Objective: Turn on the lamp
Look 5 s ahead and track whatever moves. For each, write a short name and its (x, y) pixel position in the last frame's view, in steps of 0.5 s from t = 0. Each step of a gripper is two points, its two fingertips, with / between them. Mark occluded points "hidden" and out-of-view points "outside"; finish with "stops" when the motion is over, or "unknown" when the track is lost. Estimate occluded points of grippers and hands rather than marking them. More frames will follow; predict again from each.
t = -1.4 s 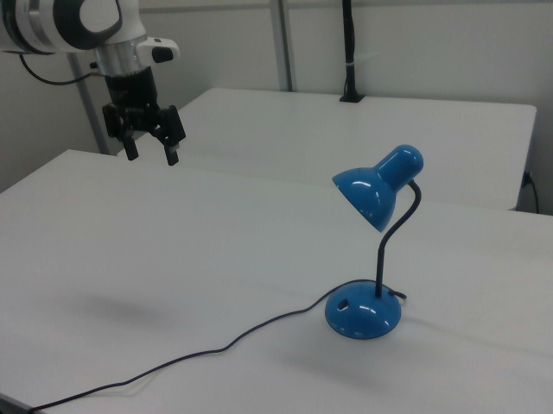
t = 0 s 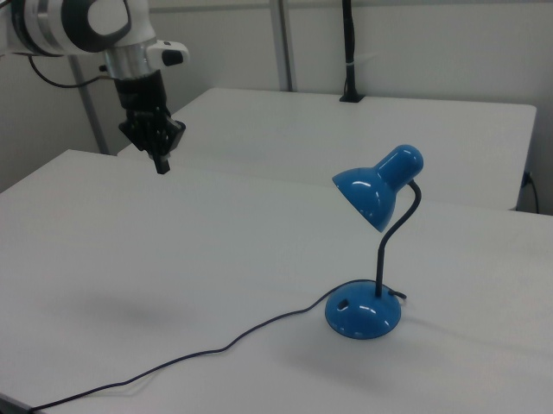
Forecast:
gripper: (166, 173)/(166, 173) (230, 227)/(229, 227) (282, 280)/(281, 280) (323, 295)/(323, 294) (337, 296)/(337, 295) (352, 298)/(352, 298) (352, 301)/(351, 301) (348, 301)/(348, 301) (352, 299)/(352, 298) (324, 290)/(324, 289) (230, 238)/(228, 237)

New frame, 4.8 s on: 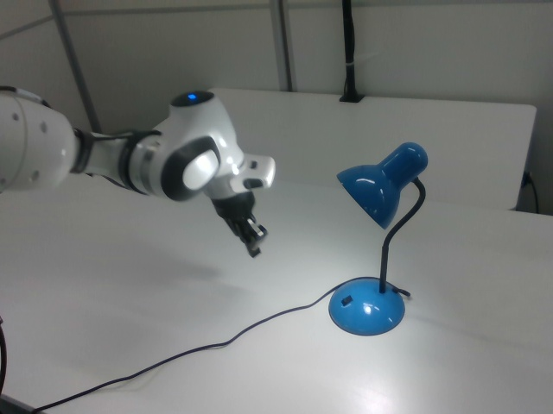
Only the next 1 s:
gripper: (259, 256)/(257, 255) (188, 195)/(176, 192) (176, 175)/(141, 171)

